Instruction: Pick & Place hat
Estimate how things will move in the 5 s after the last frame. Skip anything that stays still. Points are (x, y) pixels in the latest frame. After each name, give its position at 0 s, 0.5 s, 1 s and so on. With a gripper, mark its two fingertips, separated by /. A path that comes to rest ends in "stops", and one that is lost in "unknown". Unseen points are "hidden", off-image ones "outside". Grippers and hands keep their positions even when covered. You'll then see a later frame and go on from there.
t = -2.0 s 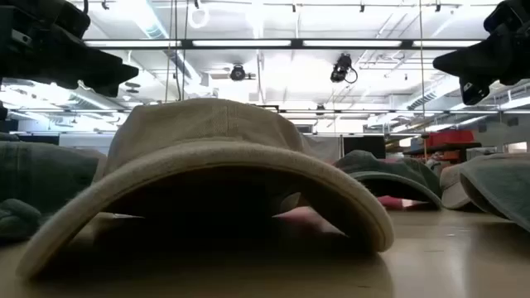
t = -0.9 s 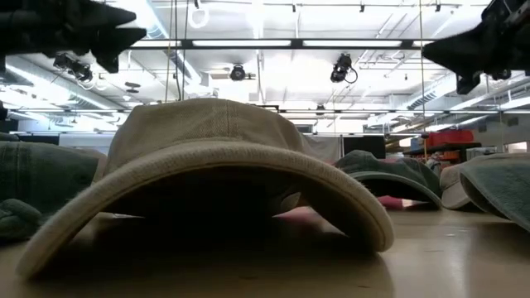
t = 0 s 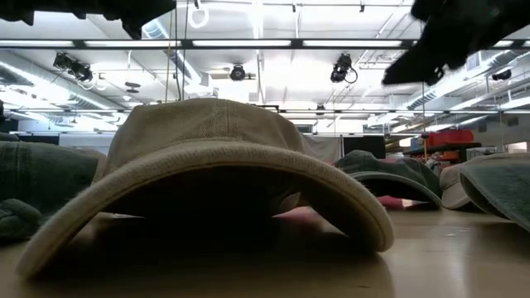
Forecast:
dark green baseball cap: (388, 180) (388, 180) (395, 184) (396, 184) (396, 184) (397, 185) (398, 185) (400, 185) (381, 155) (357, 119) (354, 145)
robot's left gripper: (177, 5)/outside (176, 11)/outside (175, 22)/(169, 9) (174, 27)/(168, 15) (172, 41)/(166, 28) (172, 41)/(166, 28) (172, 41)/(166, 28) (171, 43)/(165, 31) stops
robot's right gripper: (384, 76)/(380, 85) (350, 152)/(354, 153) (365, 190)/(365, 190) (336, 117)/(336, 117) (353, 162)/(350, 161) (350, 170)/(350, 169) (352, 178)/(356, 176) (353, 180)/(353, 180) (347, 108)/(347, 108) (344, 95)/(344, 95) (353, 141)/(353, 141)

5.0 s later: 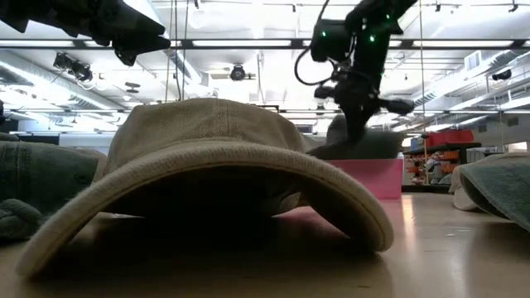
dark green baseball cap: (354, 145) (344, 160) (344, 169) stops
dark green baseball cap: (509, 192) (509, 192) (509, 192) (509, 192) (509, 192) (509, 192) (512, 191) (491, 130) (439, 91) (351, 118) (349, 148)
robot's left gripper: (171, 45)/(165, 33) (171, 45)/(165, 33) (171, 45)/(165, 33) (170, 46)/(165, 33) (170, 46)/(165, 32) (170, 46)/(165, 32) (170, 46)/(165, 32) (170, 47)/(165, 33) (170, 46)/(164, 34) (173, 33)/(168, 19) (170, 52)/(165, 40)
robot's right gripper: (353, 141)/(353, 141) (343, 159)/(342, 159) (342, 156)/(335, 151) (357, 129)/(345, 123) (471, 63)/(435, 79) outside outside outside (407, 73)/(407, 73) (350, 94)/(350, 94) (346, 138)/(346, 138)

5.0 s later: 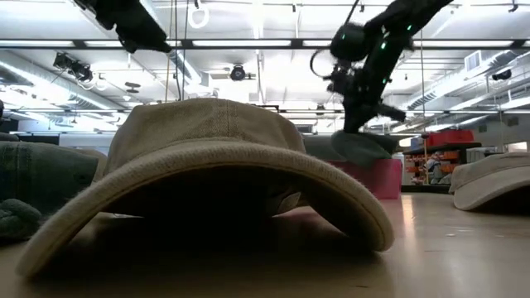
dark green baseball cap: (349, 148) (348, 152) (358, 152) stops
dark green baseball cap: (40, 189) (40, 189) (40, 189) (40, 189) (40, 189) (40, 189) (40, 189) (40, 189) (36, 190) (32, 191) (28, 192)
pink plastic bin: (344, 179) (344, 179) (354, 179) stops
robot's left gripper: (170, 52)/(165, 40) (168, 56)/(165, 43) (168, 57)/(166, 43) (167, 56)/(166, 42) (166, 54)/(163, 39) (166, 54)/(163, 39) (167, 53)/(165, 38) (154, 36)/(147, 14) (117, 79)/(103, 53) (38, 130)/(23, 103) outside
robot's right gripper: (346, 138)/(346, 138) (339, 149)/(337, 148) (349, 140)/(343, 132) (343, 135)/(341, 131) (337, 133)/(337, 133) (343, 145)/(343, 145) (347, 161)/(347, 161) (330, 133)/(331, 131) (290, 82)/(288, 83) (291, 59)/(286, 63) (290, 56)/(285, 61)

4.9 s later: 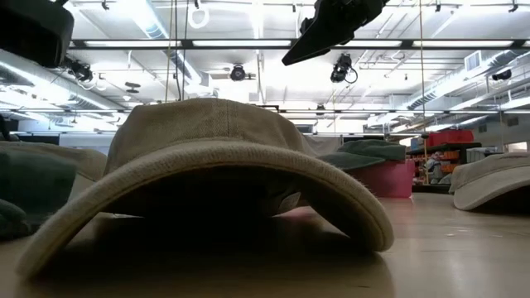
dark green baseball cap: (28, 192) (28, 192) (30, 190) (55, 157) (136, 69) (267, 85) (270, 86) (282, 83) (312, 69) (331, 84) (349, 100)
beige baseball cap: (207, 175) (207, 175) (207, 175) (216, 175) (264, 175) (335, 178) (340, 179) stops
robot's left gripper: outside outside outside outside (164, 77)/(164, 76) (265, 64)/(265, 63) (266, 71)/(266, 70) (259, 61)/(264, 62) (246, 44)/(254, 46) stops
robot's right gripper: (290, 56)/(285, 61) (288, 54)/(283, 58) (295, 70)/(289, 73) (291, 30)/(278, 36) outside (284, 49)/(274, 51) (291, 78)/(287, 78) (293, 84)/(293, 83) (335, 62)/(336, 61) (339, 132)/(340, 130) (348, 113)/(347, 112)

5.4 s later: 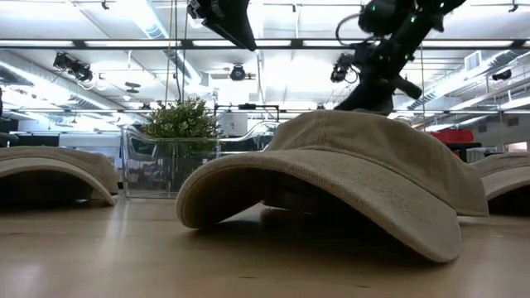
dark green baseball cap: (364, 112) (370, 125) hidden hidden hidden hidden hidden hidden hidden hidden hidden
robot's left gripper: (244, 46)/(253, 48) (241, 50)/(249, 52) (241, 50)/(249, 52) (241, 51)/(250, 52) (241, 51)/(250, 52) (241, 51)/(250, 52) (162, 55)/(164, 54) (83, 67)/(84, 68) (71, 76)/(80, 72) (46, 154)/(57, 148) (46, 169)/(58, 165)
robot's right gripper: (357, 110)/(355, 108) (353, 141)/(351, 139) (371, 135)/(366, 130) (370, 96)/(369, 92) (353, 130)/(353, 131) (359, 153)/(359, 153) (373, 119)/(374, 119) (347, 90)/(345, 96) (337, 71)/(333, 81) (334, 69)/(330, 79) (328, 93)/(324, 101)

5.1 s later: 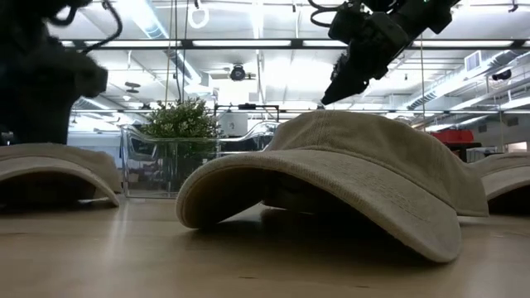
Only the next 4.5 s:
beige baseball cap: (53, 174) (57, 176) (61, 178) (123, 142) (185, 106) (210, 134) (207, 154) (201, 161) stops
robot's left gripper: (49, 162)/(62, 156) (62, 155)/(72, 148) (70, 165)/(71, 164) outside (215, 53)/(215, 52) (227, 106)/(228, 105) (229, 124)/(230, 124) (226, 139)/(233, 136) (225, 94)/(236, 89) (236, 80)/(240, 75)
robot's right gripper: (327, 94)/(324, 102) (324, 90)/(320, 98) (322, 88)/(318, 96) (322, 89)/(319, 97) (321, 87)/(318, 95) (321, 87)/(318, 95) (323, 89)/(319, 97) (324, 90)/(320, 98) (337, 75)/(326, 86) (424, 71)/(383, 96)

